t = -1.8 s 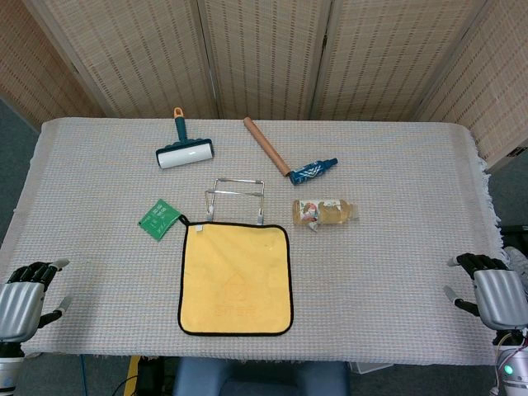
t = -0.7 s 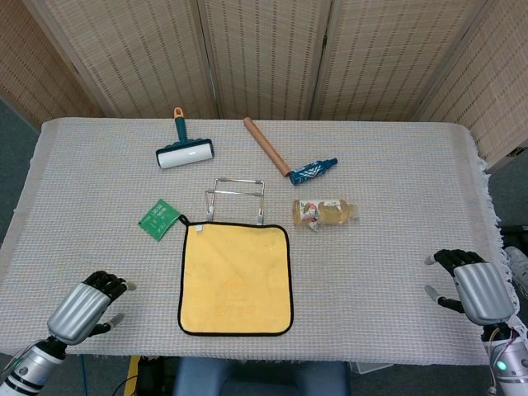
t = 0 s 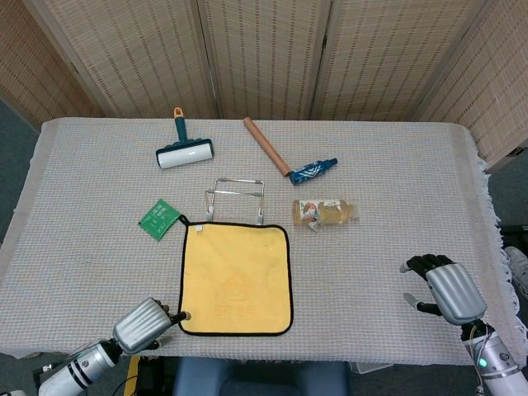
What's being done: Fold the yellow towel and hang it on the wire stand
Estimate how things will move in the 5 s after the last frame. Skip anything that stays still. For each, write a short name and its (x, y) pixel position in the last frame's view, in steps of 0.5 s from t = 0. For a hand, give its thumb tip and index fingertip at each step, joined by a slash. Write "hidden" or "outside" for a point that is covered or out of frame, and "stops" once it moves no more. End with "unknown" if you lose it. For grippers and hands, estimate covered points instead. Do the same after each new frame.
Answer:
yellow towel with dark backing: (236, 279) (236, 279) (236, 279) (236, 279) (236, 279) (236, 279) (237, 280) (237, 280) (236, 277) (236, 271) (236, 260)
left robot hand: (170, 338)/(189, 317) (181, 334)/(199, 314) (186, 330)/(201, 312) (187, 328)/(199, 314) (188, 328)/(198, 316) (189, 328)/(198, 317) (191, 328)/(199, 318) (189, 328)/(198, 318) (188, 321)/(197, 310) (186, 309)/(196, 298) (186, 277)/(194, 267)
right robot hand: (404, 295)/(401, 270) (407, 294)/(405, 269) (409, 293)/(407, 269) (406, 295)/(403, 271) (370, 311)/(363, 289) (321, 333)/(307, 314) (298, 334)/(285, 319) (290, 330)/(278, 318) (287, 320)/(277, 310) (283, 307)/(275, 298) (277, 284)/(274, 275)

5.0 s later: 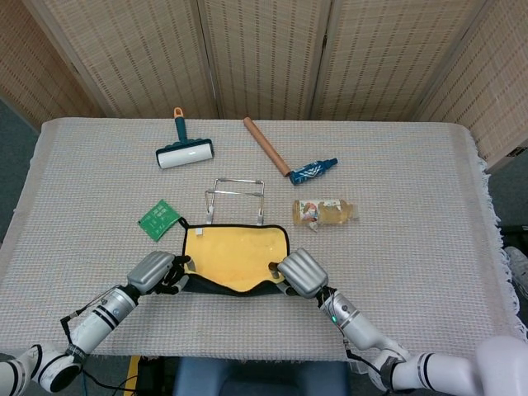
yellow towel with dark backing: (236, 260) (234, 256) (235, 253) (236, 252) (236, 249) (236, 250) (236, 251) (236, 251) (236, 251) (233, 250) (230, 247)
left robot hand: (186, 277)/(194, 267) (183, 257)/(190, 247) (185, 248)/(193, 237) (179, 245)/(187, 213) (166, 249)/(172, 215) (159, 252)/(165, 217) (153, 254)/(158, 218) (151, 255)/(155, 219) (148, 256)/(152, 220) stops
right robot hand: (277, 284)/(274, 275) (276, 267)/(273, 257) (277, 257)/(273, 247) (279, 249)/(272, 237) (281, 241)/(274, 227) (282, 242)/(272, 226) (282, 246)/(273, 233) (281, 249)/(273, 239) (280, 252)/(273, 244) (276, 248)/(270, 240) (266, 234)/(258, 225)

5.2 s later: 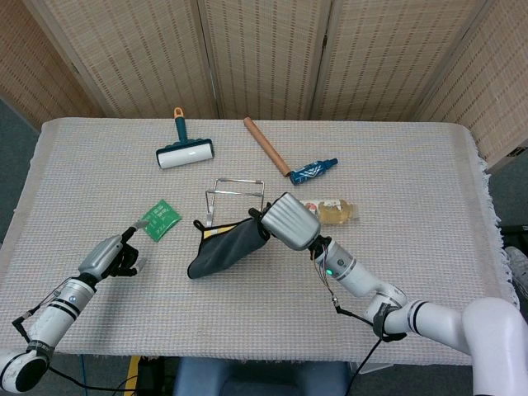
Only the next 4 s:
yellow towel with dark backing: (229, 244) (251, 228) (246, 217) (234, 202) (231, 197) (230, 200) (229, 210) stops
left robot hand: (145, 260)/(148, 223) (144, 262)/(148, 225) (142, 266)/(146, 229) (138, 269)/(143, 232) (134, 271)/(138, 234) (131, 272)/(135, 235) (127, 265)/(130, 228) (116, 255)/(121, 219) (103, 259)/(104, 219)
right robot hand: (261, 226)/(252, 215) (257, 200)/(248, 186) (246, 182)/(237, 169) (233, 165)/(224, 151) (232, 157)/(222, 135) (242, 160)/(221, 111) (270, 163)/(248, 121) (331, 187)/(312, 150) (390, 226)/(376, 189)

